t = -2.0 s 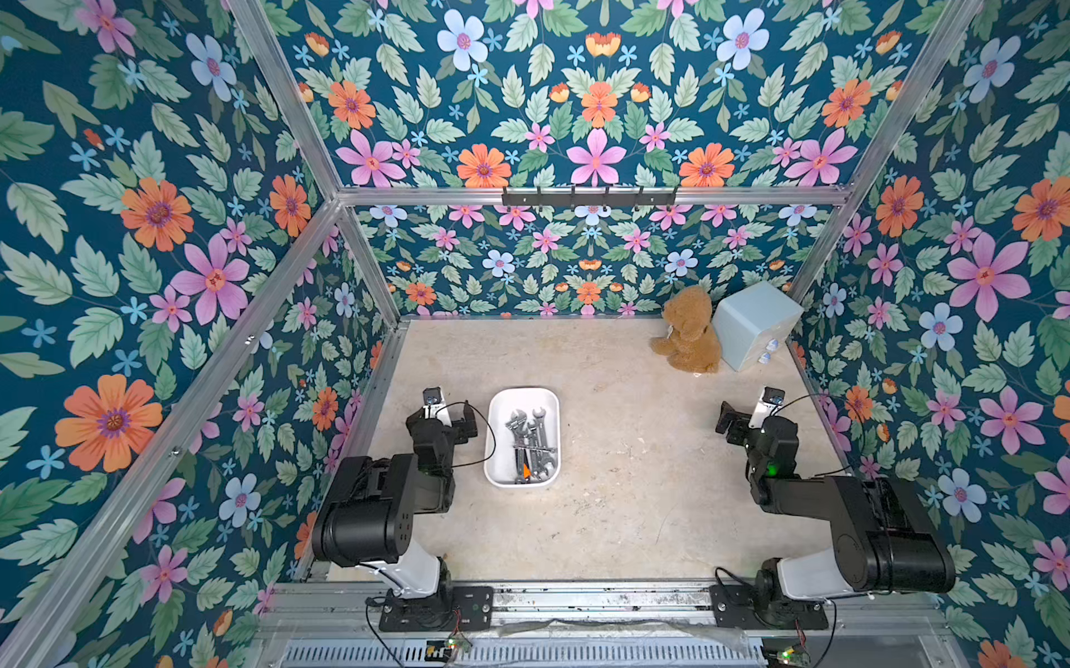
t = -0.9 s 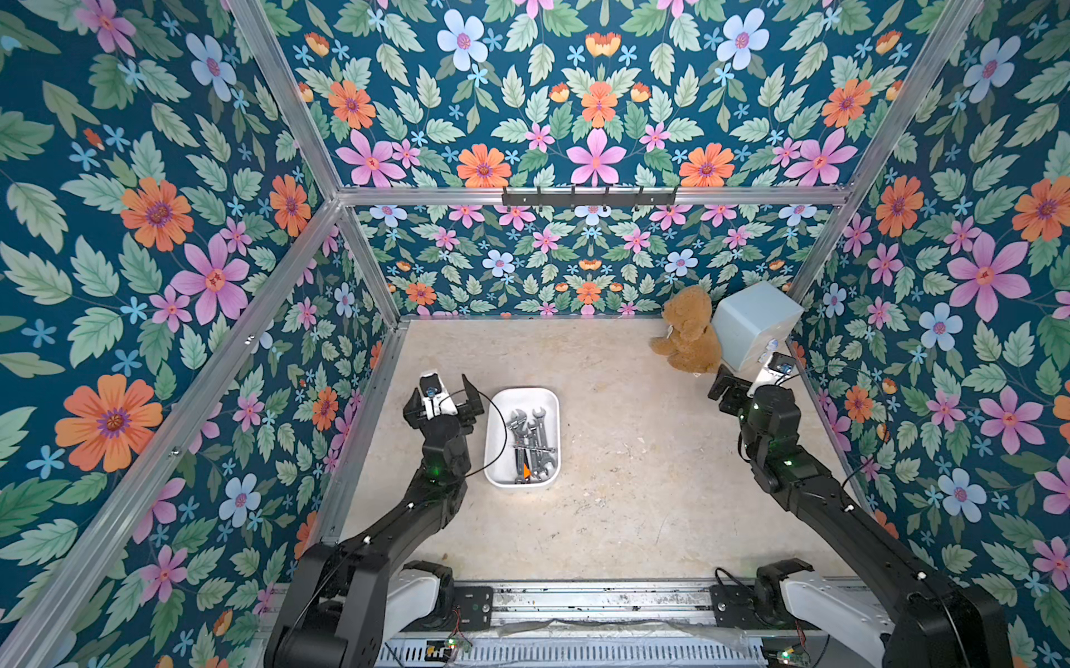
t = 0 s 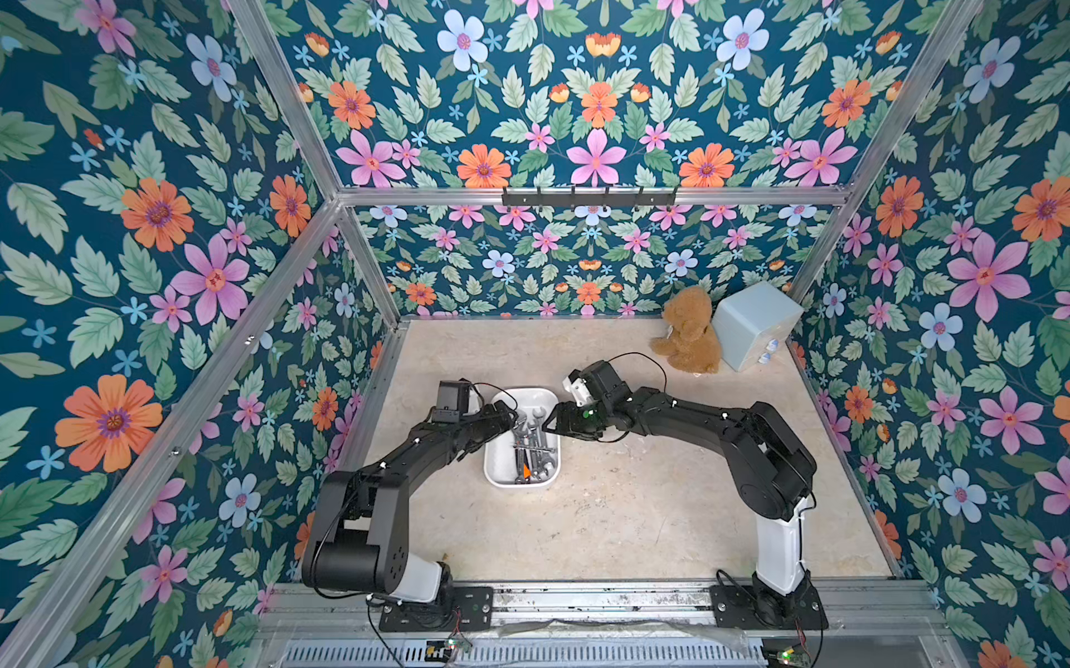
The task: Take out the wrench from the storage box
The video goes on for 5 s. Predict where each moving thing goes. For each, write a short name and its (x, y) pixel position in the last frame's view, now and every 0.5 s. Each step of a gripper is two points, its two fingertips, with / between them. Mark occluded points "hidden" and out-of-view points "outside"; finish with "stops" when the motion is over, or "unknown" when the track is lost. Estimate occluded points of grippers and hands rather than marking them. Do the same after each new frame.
white storage box: (522, 438) (533, 434) (554, 418) (571, 400) stops
small steel wrench: (533, 451) (543, 448) (564, 430) (581, 412) stops
large open-end steel wrench: (522, 448) (532, 444) (552, 428) (568, 410) stops
orange-handled adjustable wrench: (522, 446) (533, 443) (554, 426) (570, 408) stops
medium open-end steel wrench: (537, 449) (547, 446) (567, 430) (583, 412) stops
robot's left gripper: (490, 432)/(516, 416) (507, 424)/(530, 408) (529, 408)/(552, 392) (548, 394)/(570, 378) (547, 396)/(569, 380) (531, 395)/(556, 381) (517, 404)/(543, 394) stops
robot's right gripper: (543, 428)/(562, 432) (548, 423)/(568, 428) (568, 403)/(588, 410) (586, 384)/(605, 391) (593, 377)/(613, 385) (599, 388)/(612, 383) (586, 398)/(590, 392) (584, 408)/(590, 399) stops

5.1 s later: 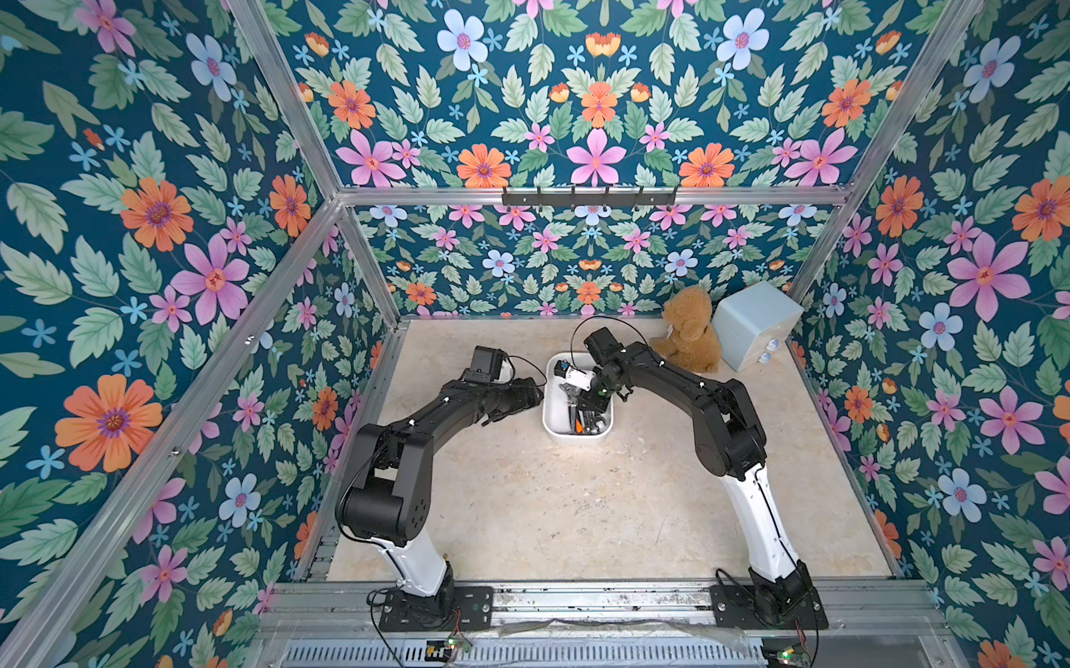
small steel wrench: (587, 407) (587, 407) (587, 405) (588, 396) (590, 384) (627, 421) (635, 466) (636, 478) stops
robot's right gripper: (580, 408)/(583, 400) (581, 406)/(583, 401) (582, 403)/(583, 401) (579, 390)/(580, 388) (578, 368)/(581, 367) (622, 412)/(626, 411) (633, 467)/(637, 467) (632, 473)/(638, 474) (625, 460)/(639, 461) (618, 430)/(632, 430) (606, 416)/(620, 417)

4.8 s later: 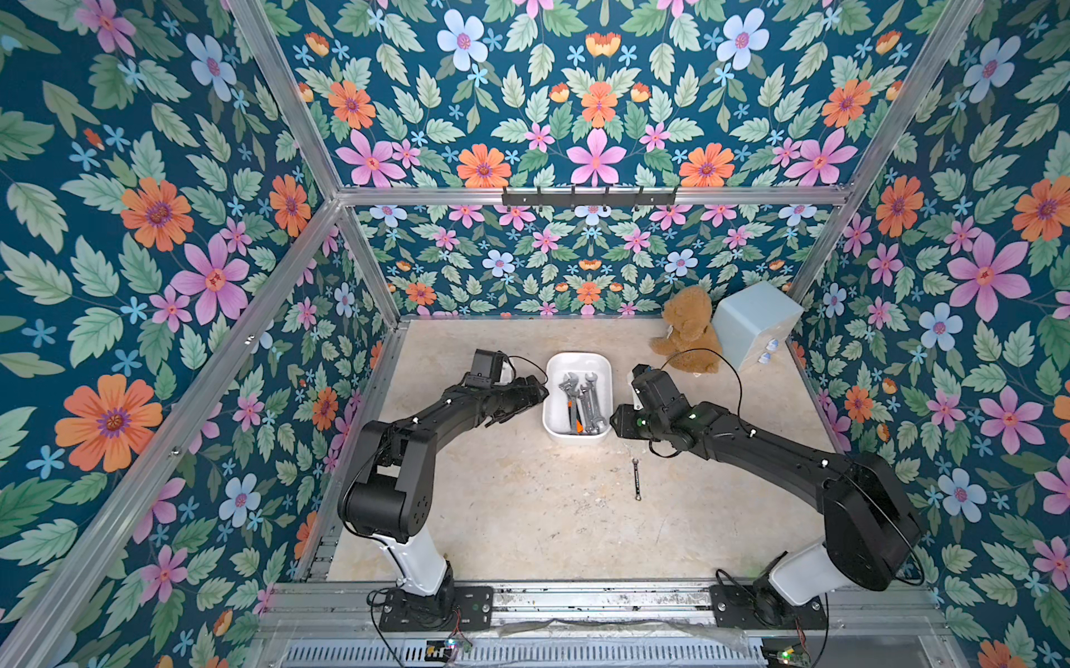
large open-end steel wrench: (575, 406) (575, 406) (575, 406) (575, 406) (575, 406) (575, 406) (576, 396) (600, 402) (640, 448) (646, 471) (648, 478)
robot's right gripper: (610, 421)/(624, 423) (598, 407)/(612, 408) (568, 398)/(582, 400) (569, 407)/(581, 409) (571, 410)/(579, 411) (575, 409)/(576, 409) (574, 403)/(576, 404) (584, 384)/(586, 384) (643, 448)/(645, 448) (644, 472)/(646, 472) (645, 475)/(647, 475)

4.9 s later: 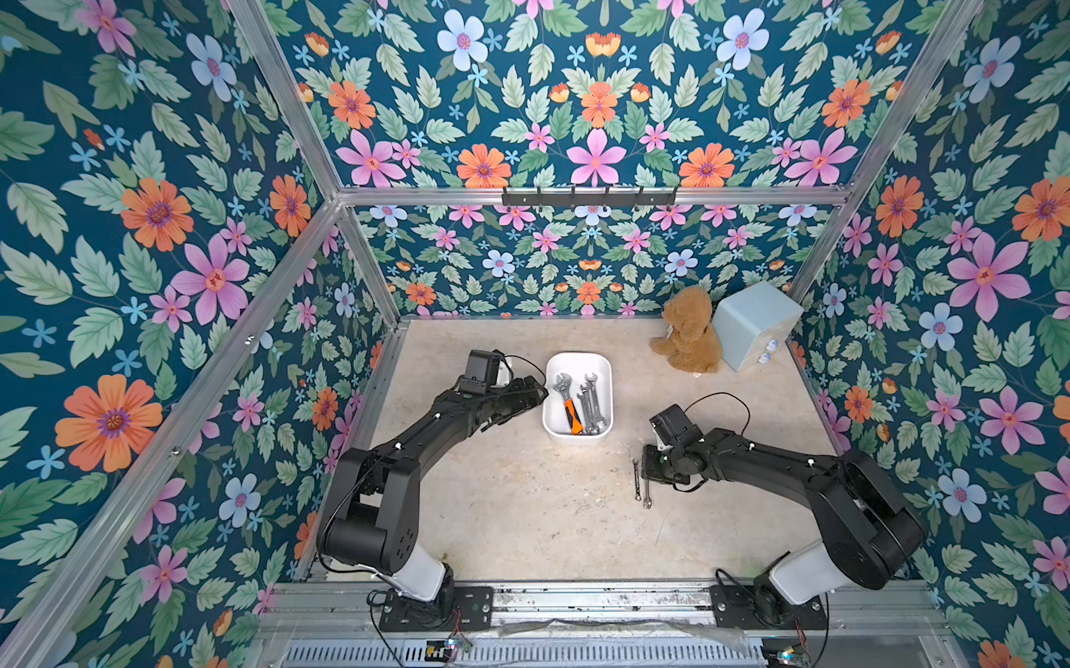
orange-handled adjustable wrench: (570, 404) (570, 404) (570, 404) (570, 404) (570, 404) (570, 404) (570, 404) (570, 404) (568, 399) (570, 386) (613, 423)
robot's right gripper: (644, 474)/(646, 474) (648, 477)/(654, 478) (649, 467)/(658, 469) (608, 409)/(618, 410) (568, 396)/(578, 396) (564, 401)/(576, 400) (564, 406)/(575, 404) (566, 404)/(573, 402) (562, 392)/(571, 392) (564, 375)/(573, 375) (619, 401)/(629, 401)

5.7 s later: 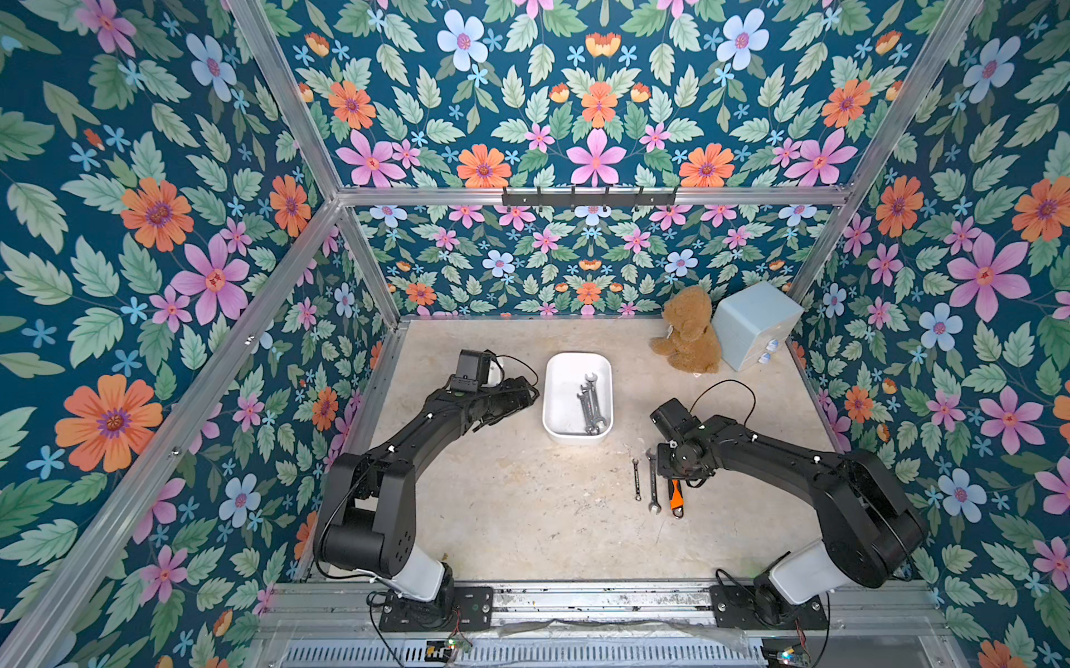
robot's left gripper: (513, 406)/(538, 393) (515, 405)/(540, 392) (523, 409)/(548, 396) (535, 414)/(558, 401) (546, 420)/(568, 408) (532, 412)/(555, 400) (525, 415)/(549, 403) stops
robot's right gripper: (667, 471)/(677, 472) (668, 475)/(678, 476) (668, 465)/(682, 467) (653, 442)/(667, 444) (598, 407)/(610, 407) (578, 403)/(587, 402) (583, 412)/(592, 412) (583, 414)/(590, 413) stops

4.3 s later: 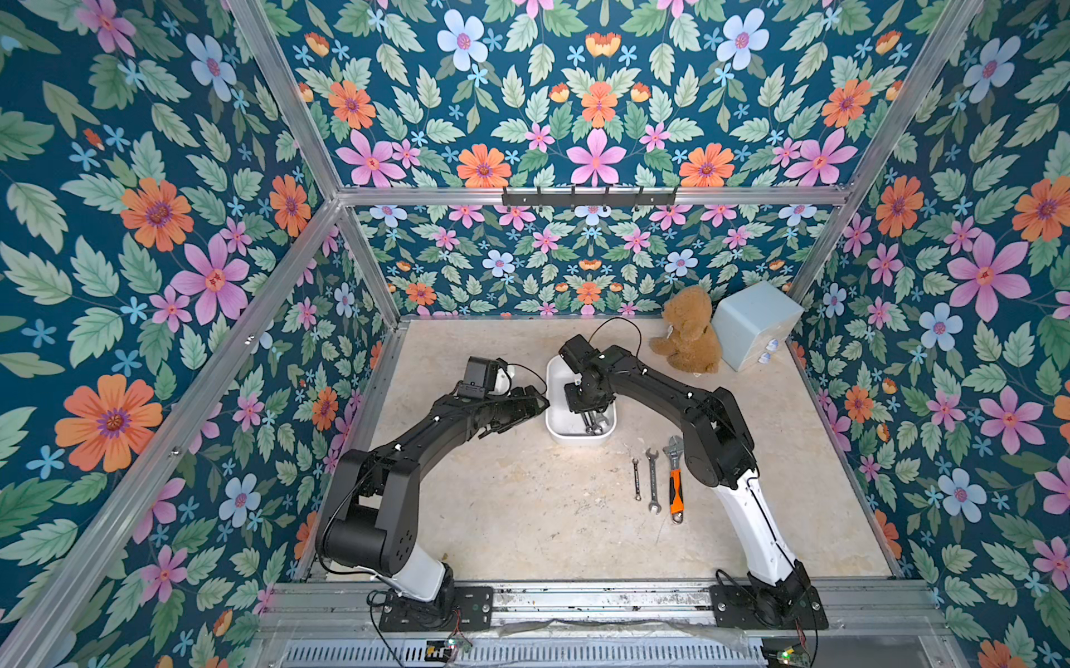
medium open-end steel wrench: (585, 406) (585, 407) (580, 405) (578, 403) (575, 395) (580, 386) (606, 406) (621, 455) (626, 481) stops
robot's right gripper: (575, 407)/(586, 406) (576, 416)/(586, 414) (576, 411)/(581, 410) (573, 403)/(577, 402) (571, 395)/(575, 395) (574, 384)/(578, 383) (606, 399)/(611, 398) (623, 453)/(628, 453) (613, 478)/(618, 479) (618, 483)/(628, 484) (621, 489)/(633, 490)

